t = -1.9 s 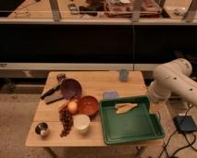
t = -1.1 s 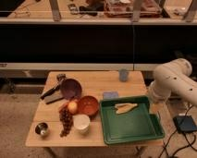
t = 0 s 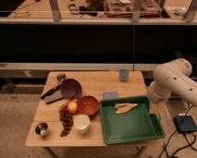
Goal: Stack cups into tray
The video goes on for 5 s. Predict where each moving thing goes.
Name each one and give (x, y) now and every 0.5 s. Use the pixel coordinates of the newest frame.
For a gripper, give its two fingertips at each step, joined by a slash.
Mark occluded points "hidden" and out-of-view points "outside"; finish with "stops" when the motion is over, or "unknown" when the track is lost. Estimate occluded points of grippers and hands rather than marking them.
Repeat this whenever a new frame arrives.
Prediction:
robot's right gripper: (151, 112)/(146, 94) (151, 112)/(146, 94) (143, 100)/(140, 83) (135, 83)/(133, 68) (133, 79)/(131, 64) (137, 79)/(135, 65) (136, 81)/(135, 67) (131, 84)/(128, 70) (129, 84)/(126, 71) (127, 84)/(124, 71) (126, 84)/(123, 73)

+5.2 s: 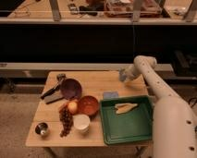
blue plastic cup: (123, 75) (122, 75) (118, 78) (113, 82) (107, 84) (94, 87) (69, 99) (42, 119) (34, 127) (40, 127) (39, 125)
robot's right gripper: (125, 82)/(123, 74) (123, 78)/(122, 77) (118, 80)/(118, 79) (114, 88)/(113, 87) (113, 88)/(113, 87) (99, 89)/(98, 88) (77, 101)/(76, 100) (48, 121)/(47, 121) (38, 129)/(37, 129) (46, 129)/(44, 129) (48, 123)/(46, 123)

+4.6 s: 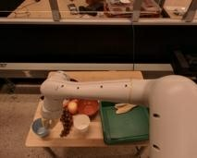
blue plastic cup: (41, 128) (38, 125) (36, 122) (37, 124) (39, 125) (38, 126) (40, 127) stops
robot's right gripper: (48, 127)/(46, 127) (47, 122)/(45, 122) (43, 121)/(41, 121) (44, 122)/(42, 122) (48, 123)/(41, 124) (55, 121)/(33, 125) (57, 121)/(30, 124) (57, 122)/(30, 124) (55, 124)/(33, 125) (54, 125)/(35, 126) (52, 128)/(33, 129)

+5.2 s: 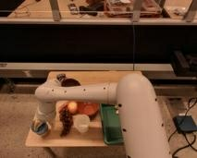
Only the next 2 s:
blue plastic cup: (40, 128) (39, 128) (39, 128) (42, 121) (59, 113)
shiny metal cup: (42, 130) (41, 131) (41, 131) (42, 126) (59, 118)
robot's right gripper: (52, 129)/(33, 130) (51, 131)/(35, 132) (45, 131)/(43, 131) (46, 127)/(44, 127) (63, 117)/(61, 117)

